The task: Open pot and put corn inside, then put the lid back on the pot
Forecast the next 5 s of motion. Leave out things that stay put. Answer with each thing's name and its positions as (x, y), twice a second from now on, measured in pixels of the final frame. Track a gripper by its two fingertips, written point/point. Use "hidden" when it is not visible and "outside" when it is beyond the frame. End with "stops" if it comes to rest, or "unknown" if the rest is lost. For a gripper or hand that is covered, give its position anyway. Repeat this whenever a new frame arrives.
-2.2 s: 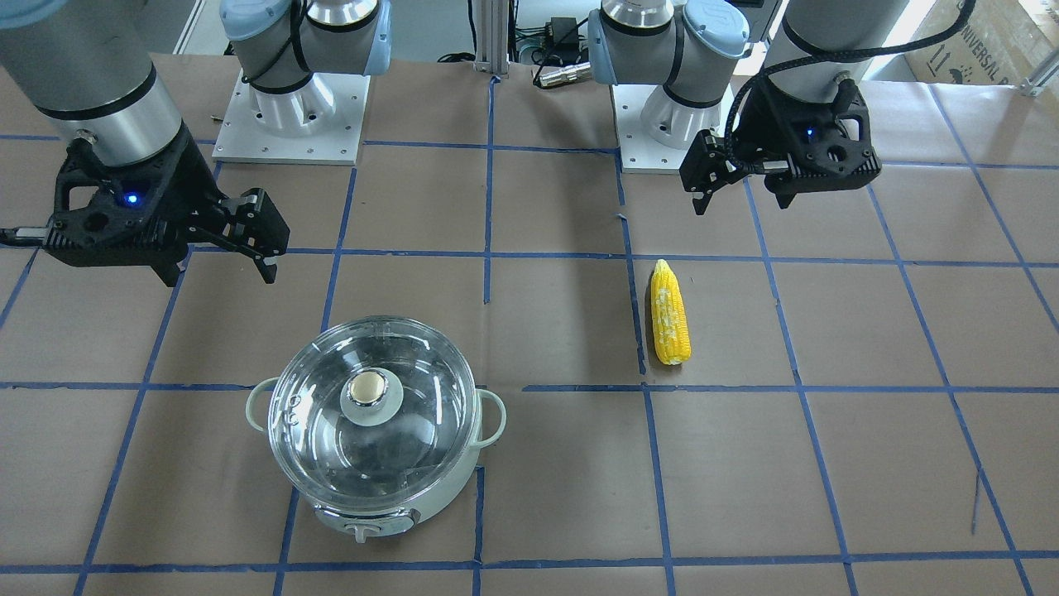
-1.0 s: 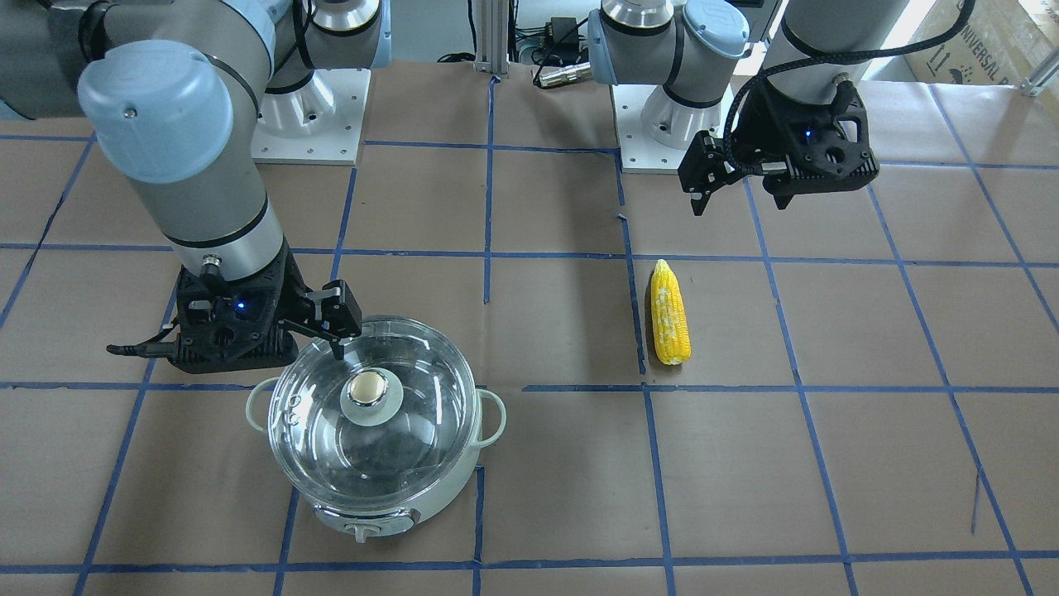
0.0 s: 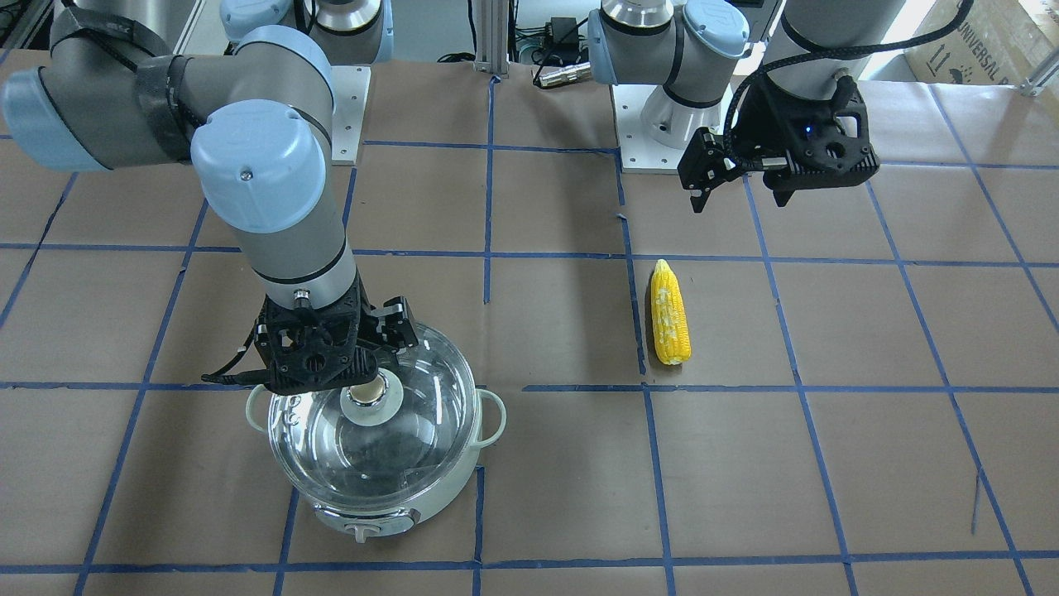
glass pot lid: (372, 412) (372, 412) (372, 412) (372, 412) (372, 412) (372, 412) (372, 411) (371, 408) (369, 405) (339, 359) (302, 302)
robot's left gripper: (774, 202)/(698, 208) (772, 203)/(697, 209) (772, 204)/(697, 210) (772, 206)/(698, 212) (770, 232)/(697, 234) (772, 257)/(702, 260) (756, 269)/(691, 270) (735, 280)/(675, 280) (726, 295)/(668, 294) (711, 318)/(656, 316) (692, 335)/(654, 333)
robot's right gripper: (391, 362)/(314, 374) (393, 375)/(319, 387) (393, 382)/(324, 394) (391, 383)/(337, 393) (401, 380)/(339, 391) (403, 383)/(337, 395) (403, 393)/(338, 405) (398, 396)/(340, 407) (387, 390)/(347, 397) (370, 350)/(326, 357) (318, 241)/(273, 246)

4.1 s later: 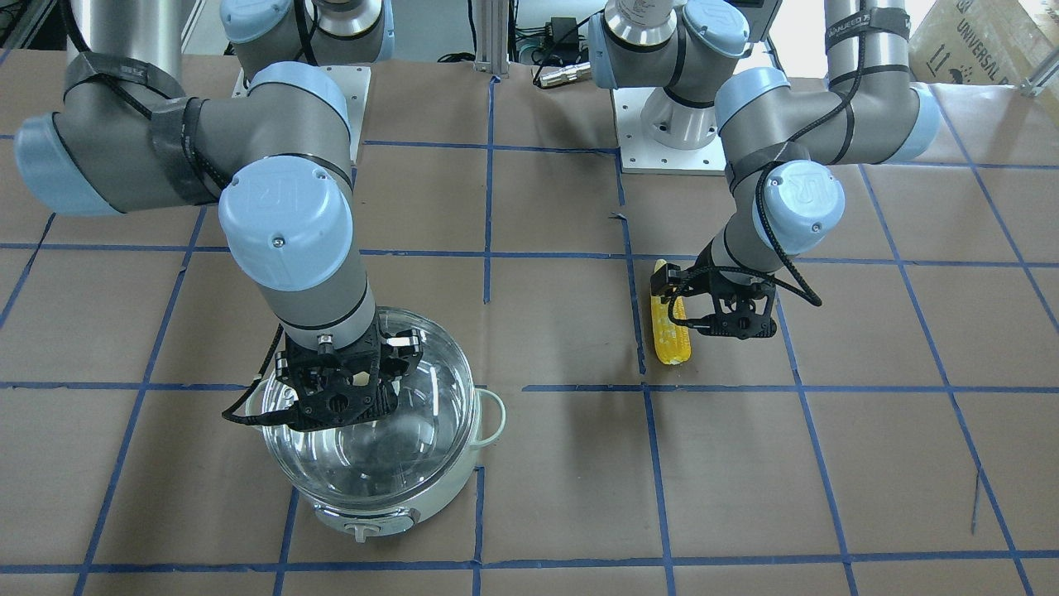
glass pot lid: (369, 404) (332, 347) (294, 291) (257, 234) (256, 233) (256, 233) (258, 233) (263, 237) (282, 271) (301, 306) (325, 357)
yellow corn cob: (668, 313) (668, 312) (667, 312) (667, 311) (566, 351) (465, 391) (424, 416) (400, 433) (387, 429) (374, 426) (374, 425)
robot's left gripper: (724, 300)/(666, 298) (707, 324)/(654, 322) (688, 336)/(659, 334) (676, 334)/(657, 333) (597, 337)/(575, 336) (482, 391)/(458, 389) (420, 439)/(397, 436) (445, 441)/(368, 430) (540, 409)/(462, 397) (682, 333)/(604, 321) (748, 271)/(674, 262)
robot's right gripper: (386, 386)/(345, 393) (362, 331)/(317, 338) (301, 229)/(256, 233) (272, 211)/(228, 214) (271, 214)/(227, 216) (272, 214)/(228, 216) (274, 213)/(231, 214) (275, 212)/(233, 214) (274, 223)/(231, 225) (317, 284)/(273, 289) (347, 351)/(303, 358)

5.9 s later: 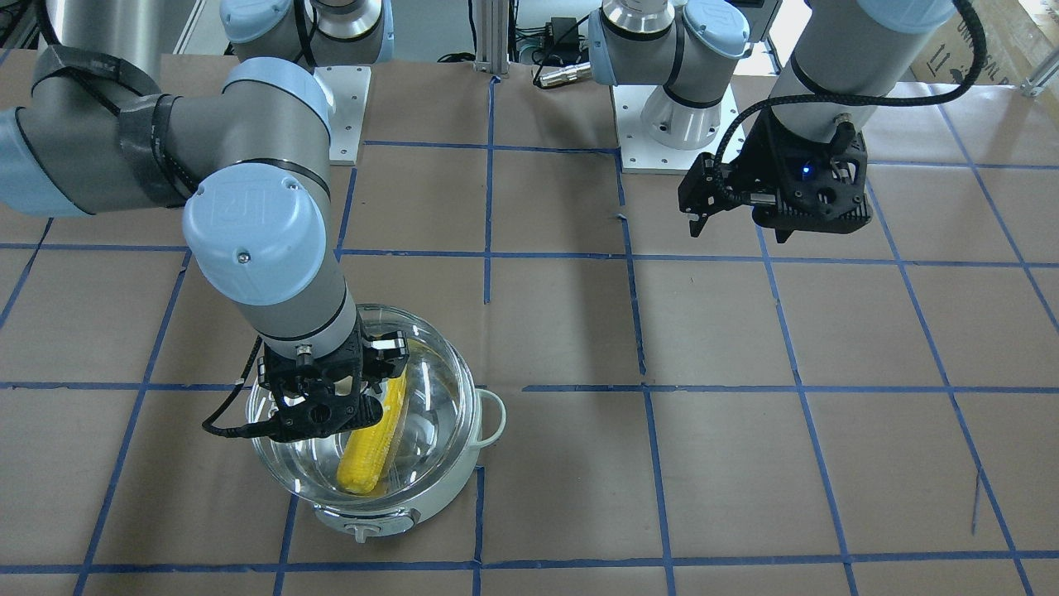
robot's right gripper: (375, 386)/(333, 395) (379, 388)/(338, 397) (380, 387)/(339, 396) (383, 385)/(342, 394) (386, 385)/(345, 394) (389, 388)/(340, 399) (394, 374)/(315, 388) (344, 297)/(263, 305) (293, 348)/(211, 354) (289, 388)/(208, 395) (294, 406)/(215, 413)

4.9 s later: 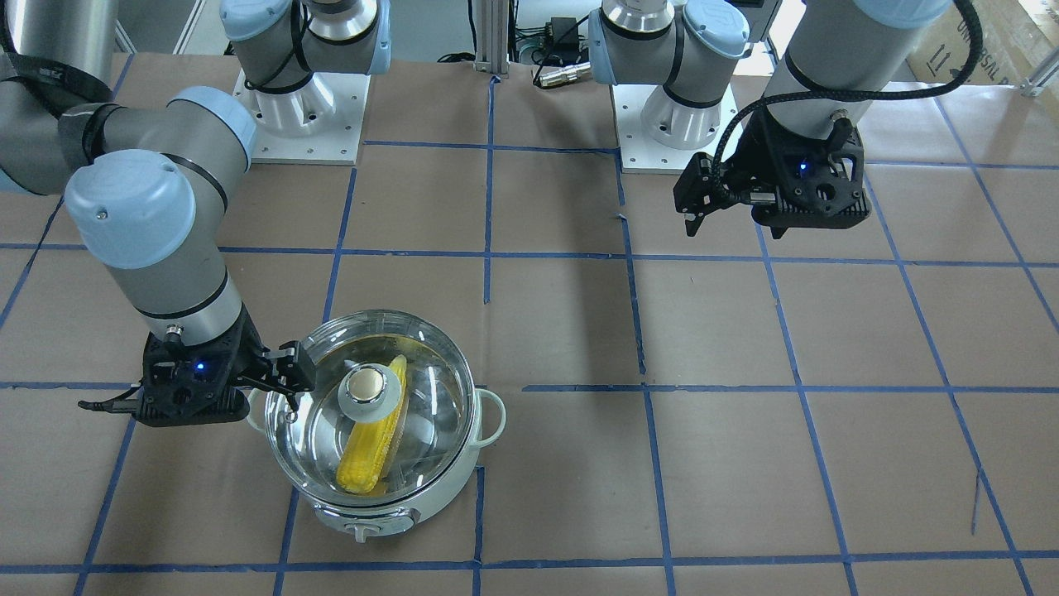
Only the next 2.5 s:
robot's right gripper: (293, 406)/(214, 412) (295, 406)/(217, 413) (276, 388)/(193, 394) (261, 307)/(178, 307) (243, 241)/(155, 237) (232, 221)/(138, 219)

